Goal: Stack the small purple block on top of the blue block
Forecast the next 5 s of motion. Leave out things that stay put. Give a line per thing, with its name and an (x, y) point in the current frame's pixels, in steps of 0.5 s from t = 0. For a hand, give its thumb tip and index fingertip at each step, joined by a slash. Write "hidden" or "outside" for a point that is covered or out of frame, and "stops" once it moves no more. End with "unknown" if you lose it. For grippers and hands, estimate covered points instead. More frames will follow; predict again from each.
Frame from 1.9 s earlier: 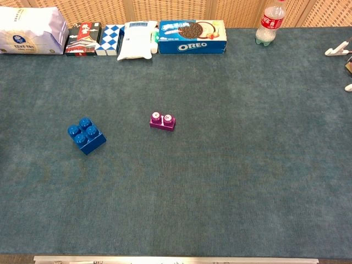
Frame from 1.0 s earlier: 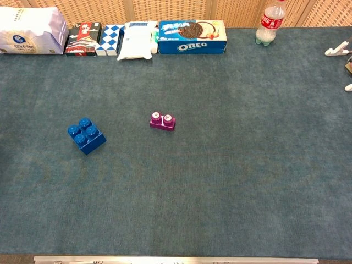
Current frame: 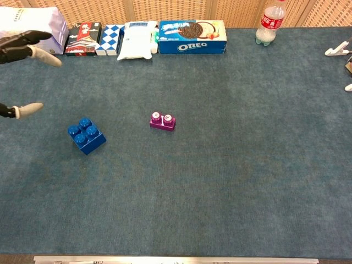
five-fingered robot hand: (42, 105)/(61, 64) (87, 113)/(107, 78) (114, 118)/(136, 88) (127, 123)/(147, 98) (131, 124)/(148, 103) (136, 124)/(147, 109) (142, 127)/(154, 108) (147, 126)/(157, 107) (150, 124)/(158, 107) (152, 122)/(158, 106) (152, 119)/(159, 103)

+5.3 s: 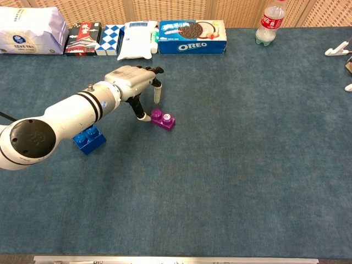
small purple block: (163, 119) (163, 119) (163, 119) (163, 119) (163, 120) (162, 121) (161, 121) (140, 119) (116, 125) (96, 135) (84, 134)
five-fingered robot hand: (150, 119)/(156, 103) (153, 124)/(160, 107) (152, 122)/(159, 107) (152, 120)/(157, 109) (152, 121)/(156, 110) (152, 122)/(155, 112) (150, 122)/(153, 111) (128, 119)/(131, 108) (103, 124)/(108, 113) (81, 133)/(88, 122) (70, 131)/(76, 120)

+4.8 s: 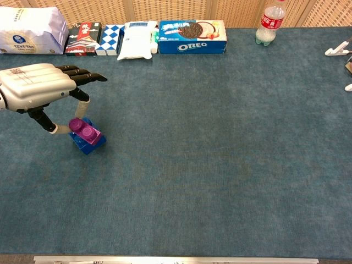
small purple block: (85, 131) (82, 137) (81, 132) (75, 134) stops
five-fingered robot hand: (71, 129)/(78, 118) (68, 134)/(74, 123) (67, 130)/(74, 119) (61, 131)/(68, 122) (60, 132)/(66, 122) (60, 132)/(66, 122) (62, 132)/(66, 123) (61, 131)/(67, 121) (57, 127)/(76, 113) (59, 125)/(69, 115) (59, 130)/(64, 123)

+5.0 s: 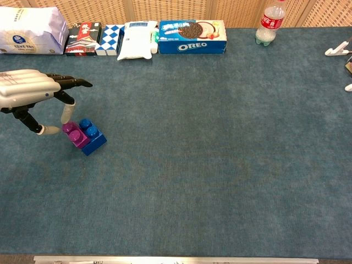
five-fingered robot hand: (59, 130)/(64, 123) (58, 126)/(73, 114) (58, 129)/(73, 116) (59, 134)/(71, 120) (68, 135)/(80, 121) (67, 134)/(79, 121) (68, 136)/(79, 123) (69, 137)/(77, 126) stops

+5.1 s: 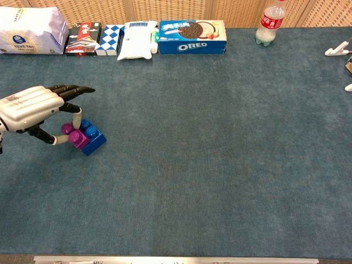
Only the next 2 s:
five-fingered robot hand: (69, 137)/(76, 128) (71, 137)/(78, 129) (64, 136)/(91, 103) (22, 127)/(39, 87) outside

